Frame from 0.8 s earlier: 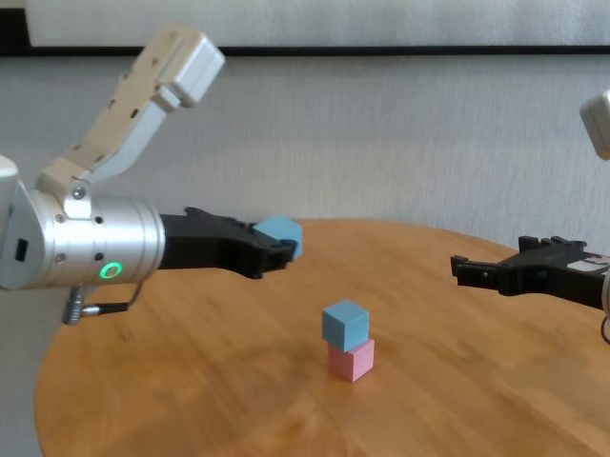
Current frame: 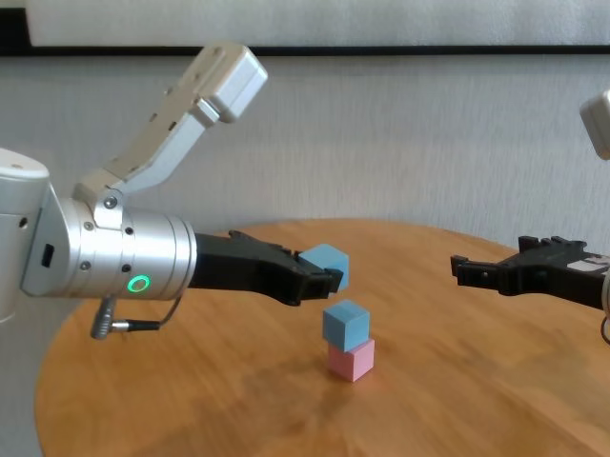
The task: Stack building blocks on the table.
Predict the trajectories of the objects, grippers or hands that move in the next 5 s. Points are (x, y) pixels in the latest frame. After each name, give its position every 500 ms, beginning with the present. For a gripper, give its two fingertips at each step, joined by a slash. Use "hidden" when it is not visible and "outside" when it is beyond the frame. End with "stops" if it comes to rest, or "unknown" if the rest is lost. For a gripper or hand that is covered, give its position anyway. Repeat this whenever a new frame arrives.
blue cube block: (324, 269) (344, 272) (349, 279) (354, 287) (355, 291) (354, 293) (352, 294) (352, 299) stops
robot's left gripper: (306, 256)/(329, 269) (325, 262)/(347, 276) (334, 270)/(357, 283) (338, 278)/(361, 291) (339, 280)/(362, 293) (337, 281)/(360, 294) (336, 282)/(359, 295) (334, 283)/(359, 297) (326, 269)/(366, 291) (296, 210)/(350, 239) (226, 155)/(282, 185)

